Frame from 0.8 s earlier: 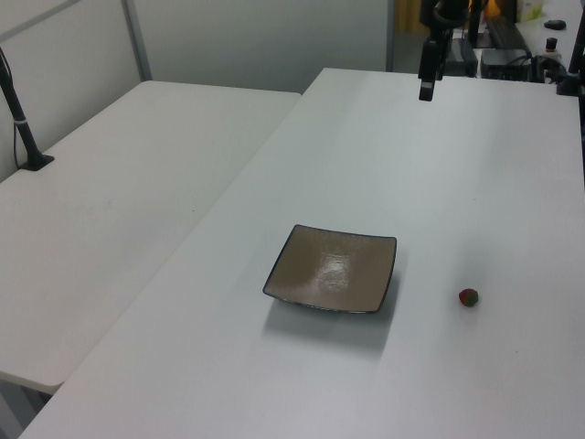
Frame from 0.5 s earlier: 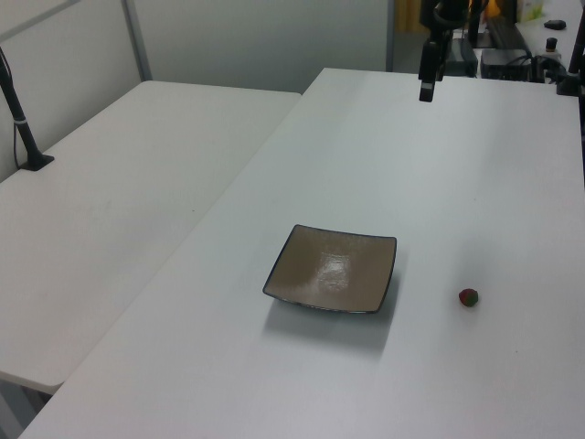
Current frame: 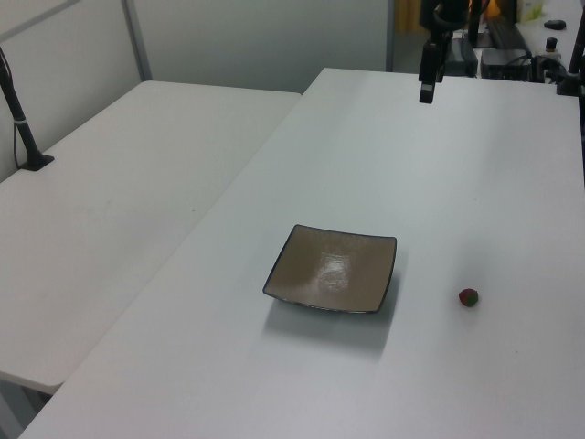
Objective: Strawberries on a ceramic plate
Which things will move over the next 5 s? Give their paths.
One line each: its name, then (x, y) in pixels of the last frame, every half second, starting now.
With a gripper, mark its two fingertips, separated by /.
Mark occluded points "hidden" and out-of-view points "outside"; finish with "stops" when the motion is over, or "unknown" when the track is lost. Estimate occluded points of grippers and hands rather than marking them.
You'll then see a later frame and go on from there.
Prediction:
red strawberry: (469, 297) (469, 297) (469, 297) (469, 297) (469, 297) (469, 297) (469, 297) (469, 297) (464, 292) (452, 276) (428, 207)
gripper: (436, 84)/(426, 103) (435, 105)/(429, 126) (439, 133)/(446, 155) (456, 161)/(475, 184) (474, 195)/(496, 219) (475, 236)/(492, 266) (466, 262)/(481, 293) (461, 275)/(473, 303) (465, 289)/(470, 301) (449, 278)/(454, 289) (428, 206)/(430, 217)

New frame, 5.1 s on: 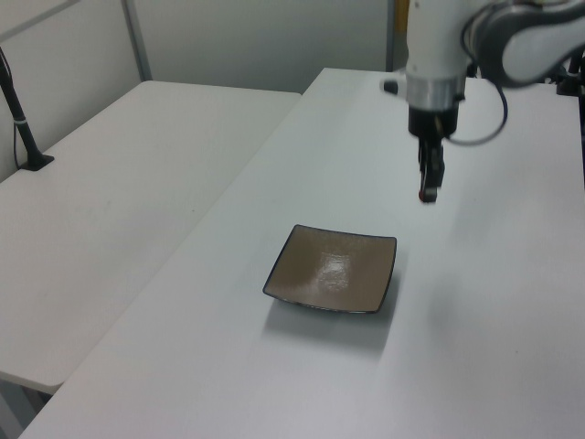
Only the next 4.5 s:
red strawberry: (427, 195) (424, 138) (411, 132) (361, 170) (332, 223) (327, 265) (324, 276) stops
gripper: (427, 193)/(429, 203) (425, 133)/(425, 142) (412, 130)/(412, 137) (361, 165)/(360, 171) (332, 221)/(331, 229) (326, 264)/(325, 273) (329, 266)/(327, 282) (325, 240)/(322, 263) (368, 160)/(365, 177) (424, 104)/(421, 122)

